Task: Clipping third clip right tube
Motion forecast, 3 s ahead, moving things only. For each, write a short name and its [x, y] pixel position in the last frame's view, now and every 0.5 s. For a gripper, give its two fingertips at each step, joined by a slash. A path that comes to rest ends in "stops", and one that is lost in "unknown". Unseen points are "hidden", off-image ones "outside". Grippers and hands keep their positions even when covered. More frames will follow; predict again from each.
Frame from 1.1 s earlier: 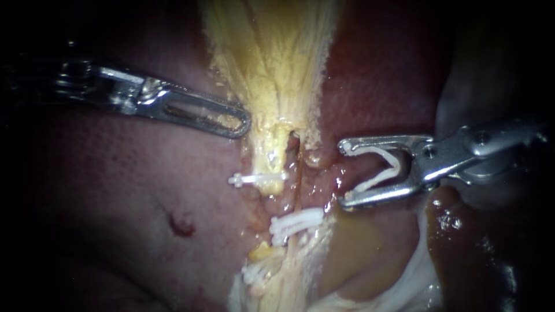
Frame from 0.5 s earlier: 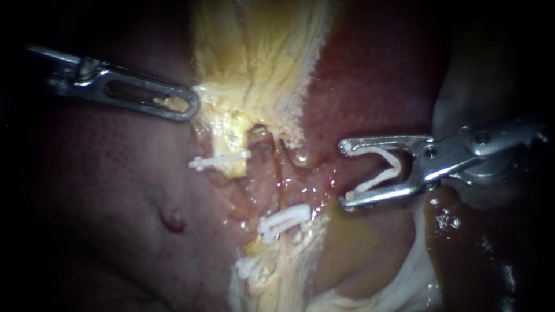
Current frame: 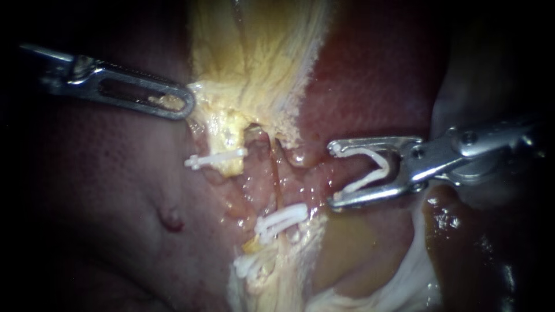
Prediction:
white surgical clip: [362, 171] [314, 171] [289, 173] [287, 180] [291, 185] [288, 181] [286, 178]
thin reddish tube: [277, 171] [277, 172] [277, 172] [280, 175] [284, 177] [287, 176] [289, 175]
right gripper: [330, 147]/[331, 206] [290, 149]/[283, 200] [268, 152]/[259, 200] [257, 163]/[258, 209] [258, 170]/[262, 214] [253, 172]/[258, 204] [250, 173]/[254, 196]

